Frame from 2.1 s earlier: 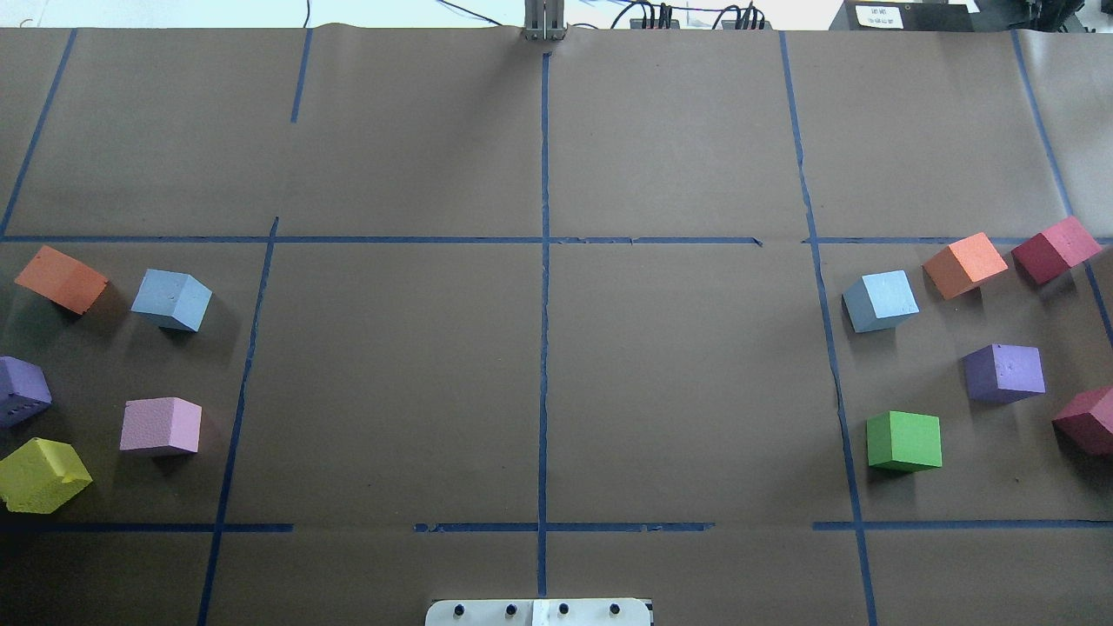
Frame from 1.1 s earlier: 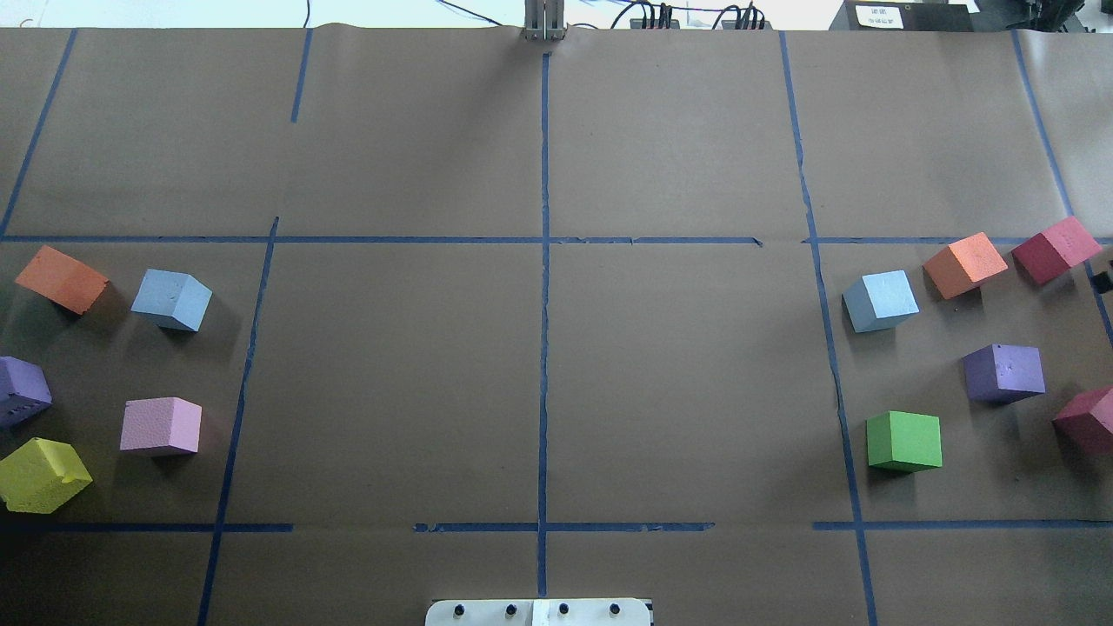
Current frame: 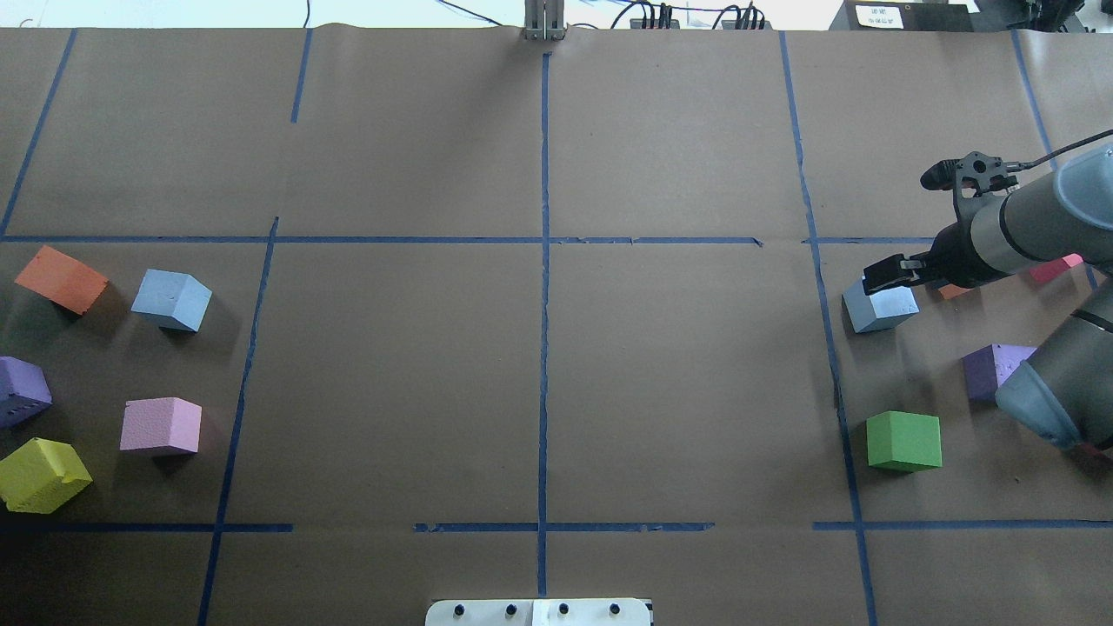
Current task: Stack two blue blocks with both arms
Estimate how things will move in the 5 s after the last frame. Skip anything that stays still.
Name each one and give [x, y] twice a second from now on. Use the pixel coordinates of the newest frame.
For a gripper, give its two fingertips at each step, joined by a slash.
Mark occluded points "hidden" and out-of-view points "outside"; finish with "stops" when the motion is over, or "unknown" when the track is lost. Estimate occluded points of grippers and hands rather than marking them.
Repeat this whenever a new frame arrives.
light blue block: [880, 301] [880, 301] [879, 301] [831, 289] [696, 271] [572, 278] [537, 289] stops
robot's right gripper: [866, 288]/[926, 283] [861, 304]/[920, 297] [855, 321]/[911, 314] [834, 308]/[869, 304] [672, 285]/[710, 287] [530, 294]/[568, 300] [514, 302]/[560, 308] [497, 286]/[562, 295] [555, 221]/[629, 229] [819, 173]/[893, 162] [1071, 214]/outside

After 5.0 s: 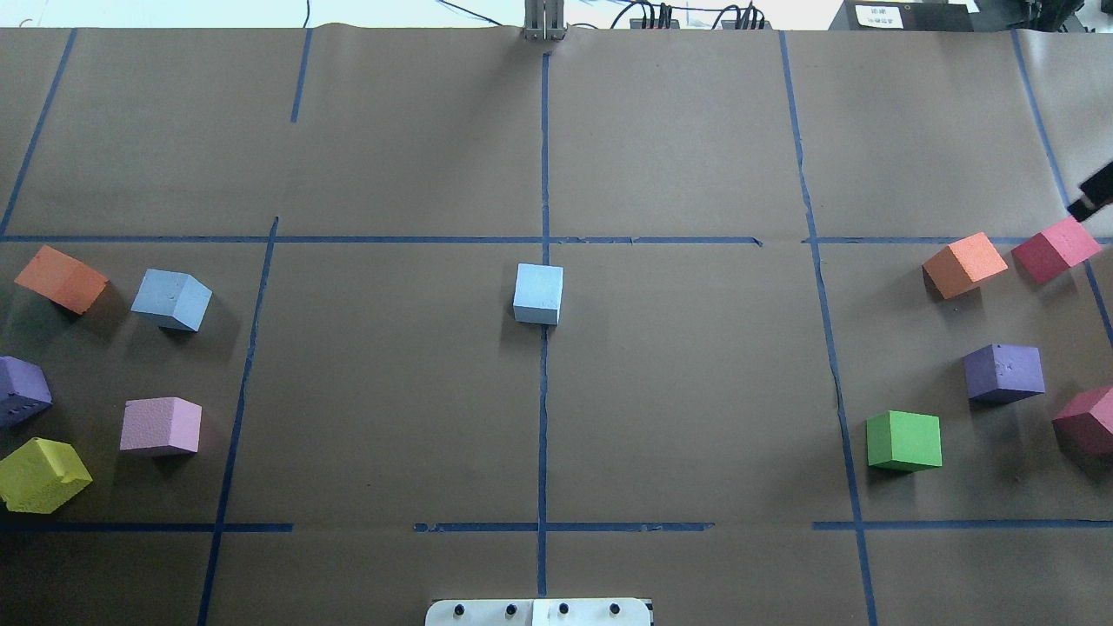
light blue block: [170, 299] [170, 299] [170, 299] [170, 299] [170, 299] [170, 299] [185, 288] [282, 255] [404, 246] [506, 270] [537, 278]
robot's left gripper: outside outside [33, 240]/[86, 255] [120, 261]/[176, 277] [134, 283]/[189, 299] [144, 291]/[198, 306] [171, 287]/[205, 297] [257, 239]/[292, 247] [431, 234]/[468, 238] [510, 267]/[547, 273] [526, 274]/[563, 280]
robot's right gripper: [1083, 219]/outside outside outside stops

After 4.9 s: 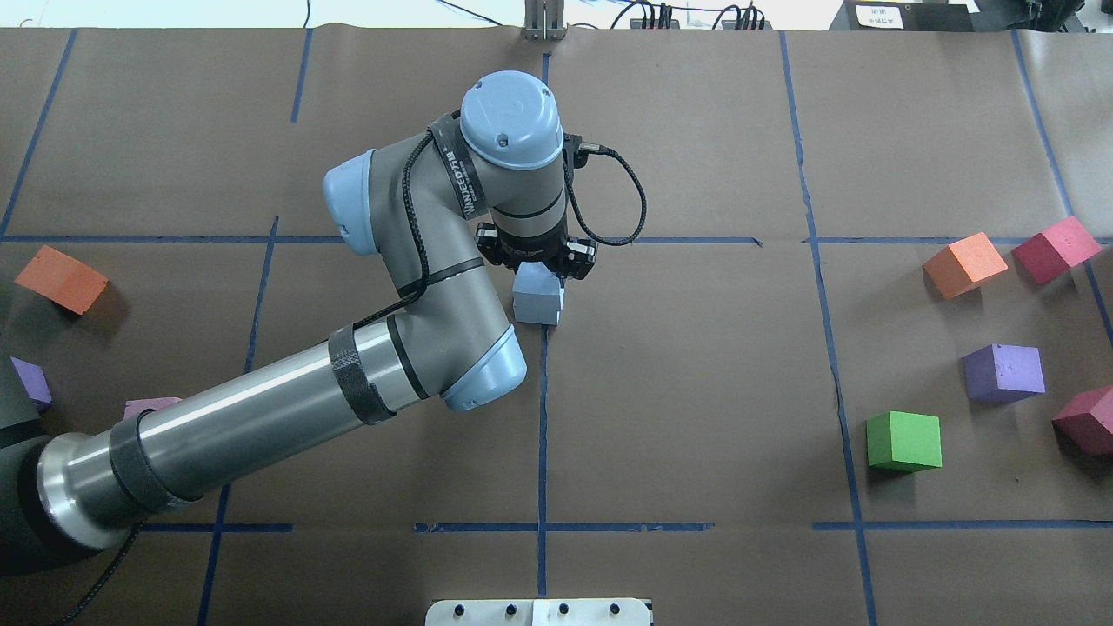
robot's left gripper: [524, 274]/[561, 281] [525, 274]/[561, 281] [521, 274]/[558, 281] [508, 264]/[574, 275] [461, 221]/[530, 228] [254, 205]/[317, 224] outside outside outside outside outside

